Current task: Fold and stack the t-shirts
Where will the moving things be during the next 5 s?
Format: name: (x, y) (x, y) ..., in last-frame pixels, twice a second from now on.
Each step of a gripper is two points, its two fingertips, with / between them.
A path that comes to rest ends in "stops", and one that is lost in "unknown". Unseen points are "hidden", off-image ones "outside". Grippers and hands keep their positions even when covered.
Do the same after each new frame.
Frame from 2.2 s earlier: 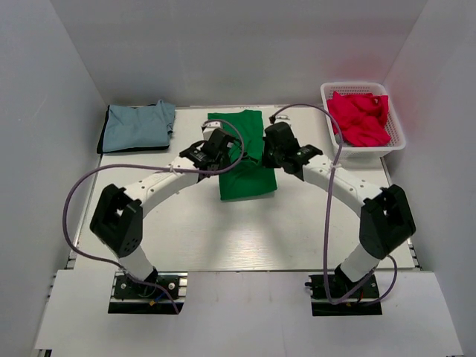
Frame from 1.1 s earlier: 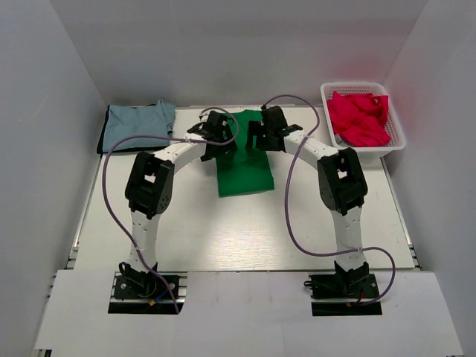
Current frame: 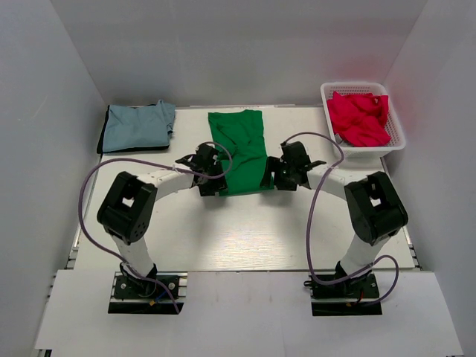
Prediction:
green t-shirt: (241, 153) (241, 157) (243, 169) (252, 195) (255, 194) (258, 193) (256, 189) (254, 187) (252, 186) (252, 184) (252, 181)
robot's left gripper: (215, 194)/(228, 190) (225, 192)/(226, 192) (226, 208)/(226, 208) (234, 223)/(234, 223) (234, 217)/(234, 217) (236, 199)/(236, 199) (229, 187)/(229, 187) (225, 182)/(225, 182) (206, 163)/(223, 152) (224, 173)/(241, 165) (225, 171)/(243, 164)
robot's right gripper: (261, 185)/(278, 188) (267, 187)/(270, 188) (272, 196)/(273, 196) (286, 208)/(287, 208) (284, 195)/(284, 195) (281, 173)/(281, 173) (271, 157)/(272, 157) (265, 153)/(265, 153) (259, 143)/(276, 146) (255, 170)/(268, 173) (259, 180)/(271, 185)

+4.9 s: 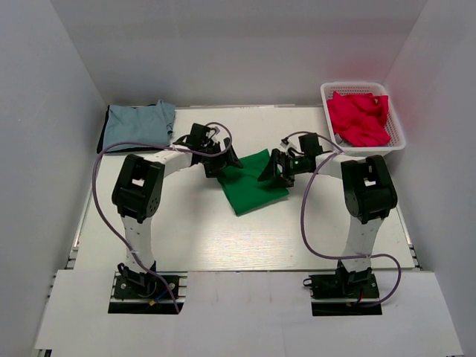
green t-shirt: (252, 182) (252, 178) (253, 179) (254, 179) (252, 179) (253, 178) (253, 177) (254, 177) (242, 171) (212, 151) (189, 135)
robot's left gripper: (224, 175)/(241, 167) (222, 159)/(241, 154) (238, 202)/(256, 201) (233, 199)/(252, 200) (207, 189)/(229, 183) (207, 195)/(229, 187) (215, 186)/(235, 178) (232, 179)/(234, 179) (216, 169)/(216, 169) (190, 140)/(190, 140) (173, 123)/(173, 123)
robot's right gripper: (259, 180)/(270, 186) (262, 161)/(275, 162) (252, 154)/(263, 159) (254, 150)/(267, 155) (255, 173)/(267, 175) (254, 187)/(265, 191) (263, 178)/(275, 177) (267, 182)/(282, 182) (272, 181)/(288, 181) (276, 179)/(294, 180) (279, 178)/(298, 179)

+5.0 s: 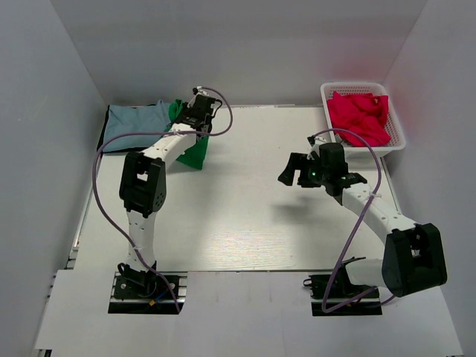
green t-shirt: (189, 135) (174, 117) (162, 110) (152, 110) (144, 117) (140, 123) stops
robot's left gripper: (173, 125)/(173, 125) (169, 106)/(169, 106) (156, 95)/(156, 95) (140, 95)/(140, 95) (127, 102)/(127, 102) (104, 103)/(125, 105) (121, 102)/(147, 96) (145, 130)/(168, 122) (158, 134)/(177, 126) (160, 137)/(179, 129) (144, 129)/(167, 122)
robot's right gripper: (279, 178)/(298, 179) (279, 178)/(297, 179) (278, 181)/(296, 183) (276, 173)/(294, 174) (275, 171)/(294, 172) (277, 172)/(296, 174) (284, 179)/(303, 180) (289, 190)/(308, 191) (289, 188)/(308, 190) (290, 184)/(310, 186) (292, 180)/(312, 183)

